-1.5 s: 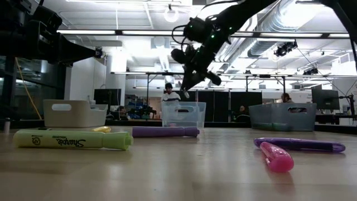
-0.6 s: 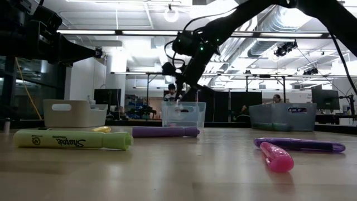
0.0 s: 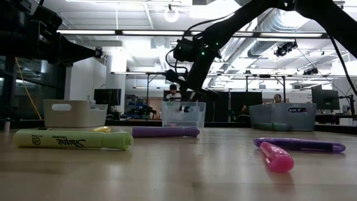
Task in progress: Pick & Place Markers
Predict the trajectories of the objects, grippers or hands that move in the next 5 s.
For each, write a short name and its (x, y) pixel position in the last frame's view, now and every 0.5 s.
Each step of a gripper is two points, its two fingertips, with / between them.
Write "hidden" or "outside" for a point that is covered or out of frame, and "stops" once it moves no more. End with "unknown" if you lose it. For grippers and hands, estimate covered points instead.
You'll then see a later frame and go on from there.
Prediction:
white marker with black cap: (183, 112) (178, 118) (173, 124) (171, 125) (171, 126) (171, 126) (171, 126) (171, 126) hidden hidden hidden
robot's right gripper: (180, 109)/(183, 110) (180, 109)/(183, 110) (175, 105)/(179, 107) (178, 86)/(180, 87) (170, 75)/(170, 77) (175, 75)/(170, 78) (168, 96)/(164, 99) (168, 121)/(163, 121) (168, 135)/(163, 132) (168, 139)/(163, 136) (170, 140)/(167, 139)

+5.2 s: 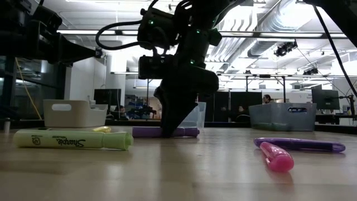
thick purple highlighter: (166, 132) (164, 132) (160, 117) (156, 99) (152, 81) (171, 79) (195, 82) (219, 86) (238, 91) (253, 94) (261, 94)
robot's right gripper: (170, 140)/(168, 139) (165, 137)/(164, 137) (151, 117)/(151, 117) (139, 88)/(141, 90) (144, 79)/(146, 81) (160, 71)/(162, 72) (176, 78)/(178, 79) (215, 87)/(217, 89) (242, 94)/(244, 96) (243, 96)/(246, 97) (248, 97)/(251, 99)

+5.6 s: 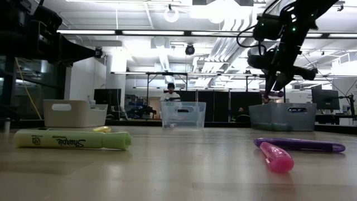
thick purple highlighter: (272, 94) (276, 100) (279, 106) (279, 110) hidden hidden hidden hidden hidden hidden hidden
robot's right gripper: (266, 95)/(270, 95) (271, 102)/(275, 102) (276, 107)/(280, 107) (276, 110)/(280, 110) (275, 111)/(281, 110) (262, 100)/(268, 100) (247, 86)/(251, 88) (244, 80)/(246, 83) (268, 83)/(266, 88) (326, 106)/(317, 112) (328, 121)/(316, 126)

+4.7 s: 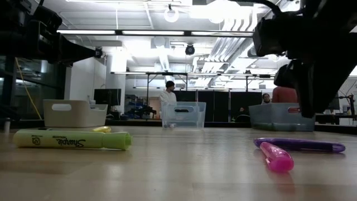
slim glossy purple pen: (300, 145) (300, 145) (300, 145) (300, 145) (298, 144) (295, 142) (292, 140) (264, 111) (218, 65) (194, 38) (184, 23)
robot's left gripper: (94, 55)/(94, 55) (94, 55)/(94, 55) (94, 55)/(94, 55) (94, 55)/(94, 55) (94, 55)/(94, 55) (94, 55)/(94, 55) (94, 53)/(94, 53) (94, 44)/(94, 44) (94, 42)/(93, 39) (99, 23)/(96, 9) outside
robot's right gripper: (320, 111)/(311, 115) (323, 131)/(309, 134) (321, 157)/(305, 152) (322, 163)/(309, 157) (316, 163)/(312, 161) (314, 160)/(312, 159) (306, 144)/(305, 143) (290, 133)/(289, 133) (232, 76)/(232, 77) (177, 25)/(178, 27) (166, 8)/(167, 10)

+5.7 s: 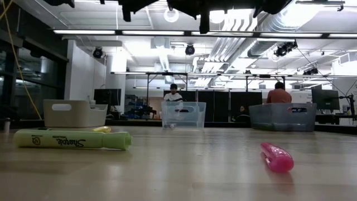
slim glossy purple pen: (169, 2) (169, 2) (169, 2) (169, 2) (169, 2) (168, 2) (163, 9) (147, 23) (124, 41) (105, 60) (95, 82)
robot's left gripper: outside (164, 1)/outside outside outside outside outside outside (144, 20)/(146, 18) (119, 35)/(121, 35) (104, 60)/(106, 60) (95, 81)/(97, 81)
robot's right gripper: outside/(168, 1) outside outside outside/(167, 0) outside/(167, 1) (166, 2)/(168, 9) (187, 15)/(190, 20) (204, 36)/(207, 41) stops

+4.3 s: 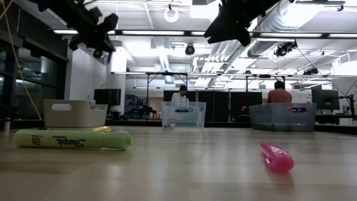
slim glossy purple pen: (110, 51) (97, 74) (94, 93) (93, 104) hidden hidden hidden hidden hidden hidden hidden
robot's left gripper: (112, 49)/(114, 49) (97, 73)/(99, 72) (94, 92)/(96, 92) (87, 106)/(89, 106) (85, 107)/(88, 107) (84, 107)/(89, 108) (87, 105)/(93, 105) (97, 83)/(102, 81) (105, 71)/(110, 67) (104, 71)/(109, 68) (100, 88)/(106, 85)

